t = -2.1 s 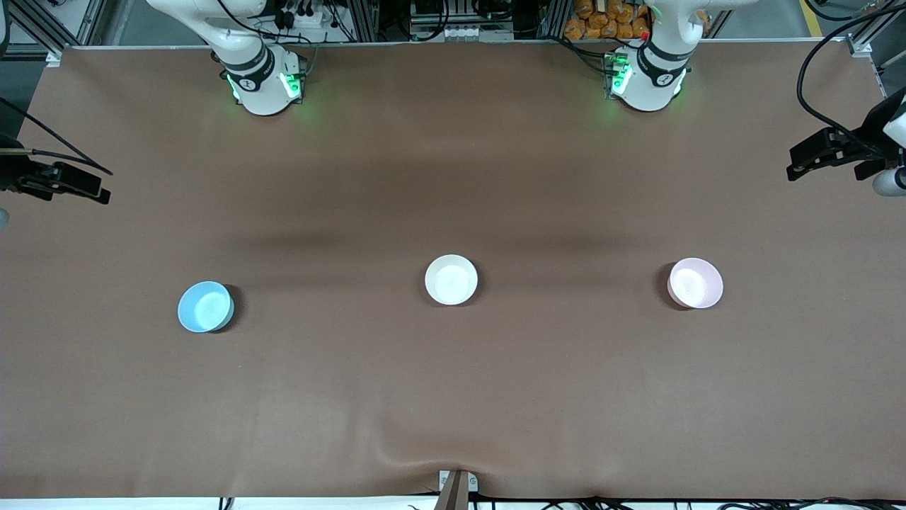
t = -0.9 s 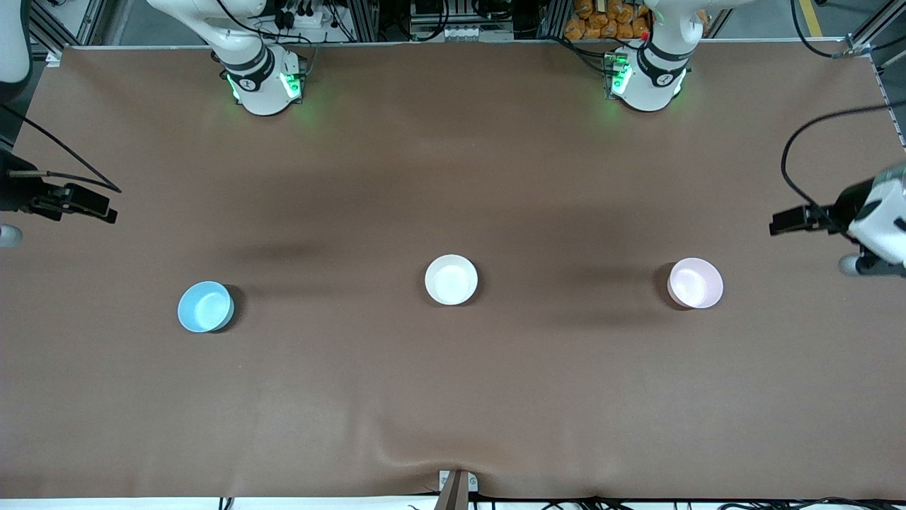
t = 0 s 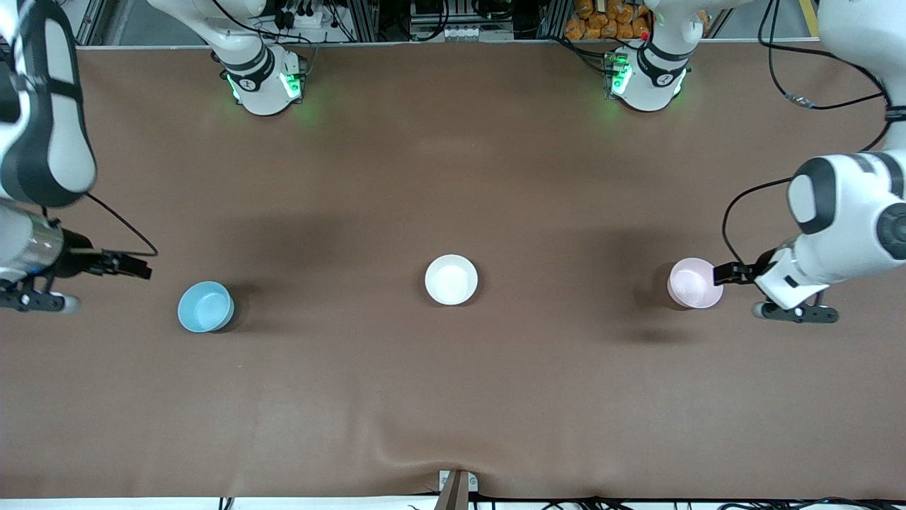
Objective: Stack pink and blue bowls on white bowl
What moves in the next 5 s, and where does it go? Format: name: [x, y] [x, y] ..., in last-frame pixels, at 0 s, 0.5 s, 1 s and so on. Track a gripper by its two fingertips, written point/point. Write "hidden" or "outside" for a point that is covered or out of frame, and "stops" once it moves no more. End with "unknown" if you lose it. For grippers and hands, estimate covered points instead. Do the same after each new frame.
blue bowl: [205, 307] [205, 307] [205, 307] [205, 308] [204, 316] [204, 320] [204, 320] [210, 318] [228, 314] [262, 299] [305, 282]
pink bowl: [695, 283] [695, 283] [695, 283] [691, 284] [680, 294] [635, 308] [567, 296] [503, 281] [463, 277] [451, 278] [450, 279]
robot's left gripper: [717, 282]/[759, 285] [702, 282]/[737, 284] [707, 285]/[732, 287] [715, 287]/[718, 288] [706, 299]/[707, 299] [660, 311]/[661, 311] [593, 298]/[594, 298] [524, 276]/[525, 276] [487, 275]/[488, 275] [476, 276]/[477, 276] [474, 279]/[475, 279]
robot's right gripper: [105, 271]/[148, 275] [136, 303]/[175, 306] [157, 315]/[194, 319] [174, 313]/[195, 315] [181, 316]/[183, 316] [182, 320]/[184, 320] [183, 320]/[184, 320] [188, 319]/[190, 319] [210, 313]/[212, 313] [234, 290]/[236, 290] [285, 271]/[287, 272]

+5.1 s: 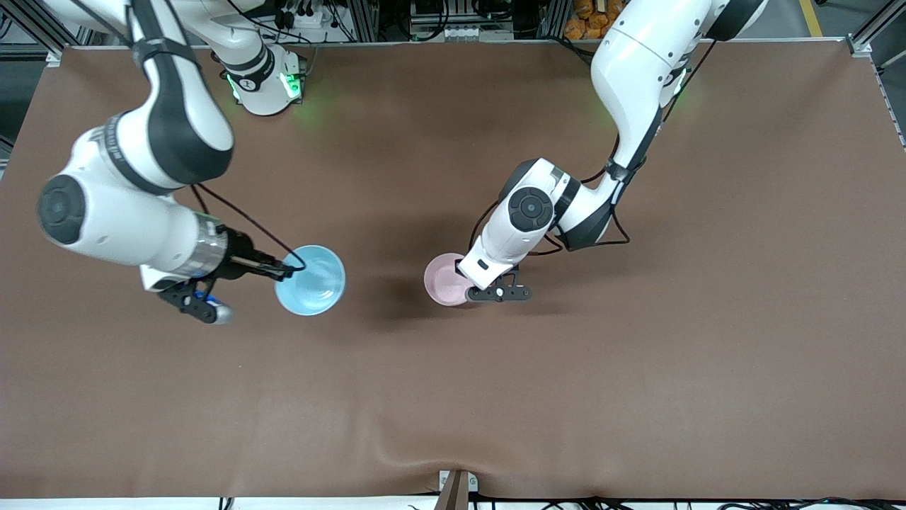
blue bowl: [310, 281] [338, 275] [354, 272] [407, 265] [442, 263] [445, 269] [446, 273] stops
robot's left gripper: [474, 279]/[475, 279] [467, 282]/[475, 282] [484, 298]/[519, 295] [553, 311]/[599, 308] [675, 303]/[726, 304] [723, 225]/[782, 223] [763, 148]/[830, 147] [789, 165]/[854, 166] [791, 171]/[854, 171] [787, 173]/[850, 172] [783, 174]/[845, 171]
robot's right gripper: [291, 270]/[293, 271] [316, 263]/[318, 264] [332, 262]/[334, 263] [385, 254]/[386, 254] [418, 255]/[419, 255] [426, 257]/[428, 258] [432, 257]/[433, 257] [424, 257]/[435, 262] [390, 256]/[422, 274] [265, 267]/[302, 280] [187, 248]/[232, 252]

